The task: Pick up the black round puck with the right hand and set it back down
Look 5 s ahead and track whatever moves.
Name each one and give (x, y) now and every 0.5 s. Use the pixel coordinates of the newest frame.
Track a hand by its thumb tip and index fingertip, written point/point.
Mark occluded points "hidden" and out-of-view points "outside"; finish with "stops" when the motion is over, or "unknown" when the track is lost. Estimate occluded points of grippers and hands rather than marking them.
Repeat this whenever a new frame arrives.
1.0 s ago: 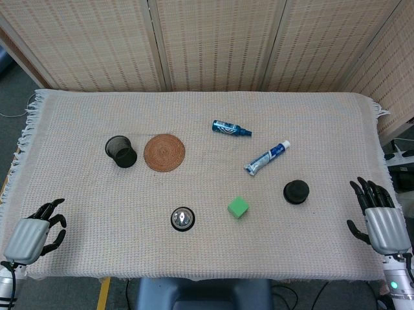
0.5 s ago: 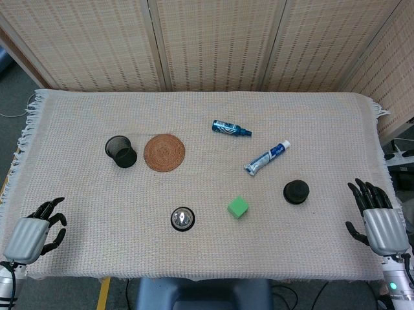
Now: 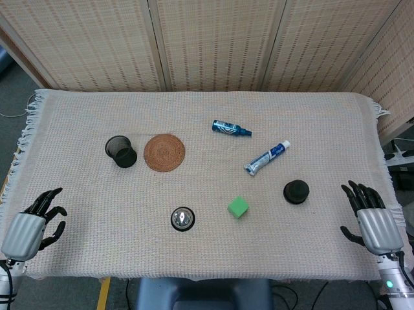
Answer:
black round puck-shaped dice cup cover: (296, 191) (296, 191) (296, 191) (296, 191) (296, 191) (298, 195) (303, 192) (288, 178) (307, 186) (301, 182) (300, 183)
black round dice cup base: (296, 193) (296, 193) (296, 193) (296, 193) (296, 193) (296, 196) (303, 193) (287, 178) (306, 186) (299, 183) (298, 184)
right robot hand: (342, 227)/(342, 185) (318, 218)/(314, 178) (304, 208)/(301, 170) (295, 206)/(293, 170) (292, 205)/(290, 171) (291, 205)/(291, 183) (298, 202)/(298, 181) (283, 191)/(287, 164) (302, 199)/(301, 173) (294, 196)/(296, 169) (292, 196)/(294, 170)

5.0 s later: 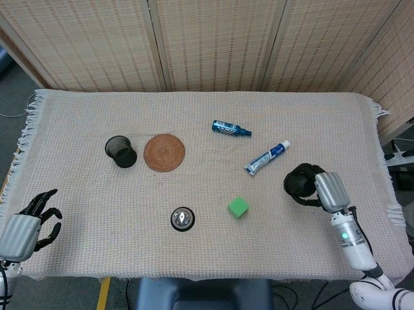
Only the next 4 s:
black round puck-shaped dice cup cover: (300, 183) (312, 193) (303, 198) (300, 201) (301, 201) (301, 201) (301, 201) (303, 198) (328, 211)
black round dice cup base: (298, 184) (311, 193) (301, 198) stops
right robot hand: (292, 196)/(294, 170) (307, 204)/(307, 180) (298, 207)/(297, 186) (296, 212)/(294, 190) (296, 213)/(294, 181) (299, 212)/(295, 175) (298, 212)/(296, 189) (299, 209)/(298, 187) (323, 220)/(322, 198)

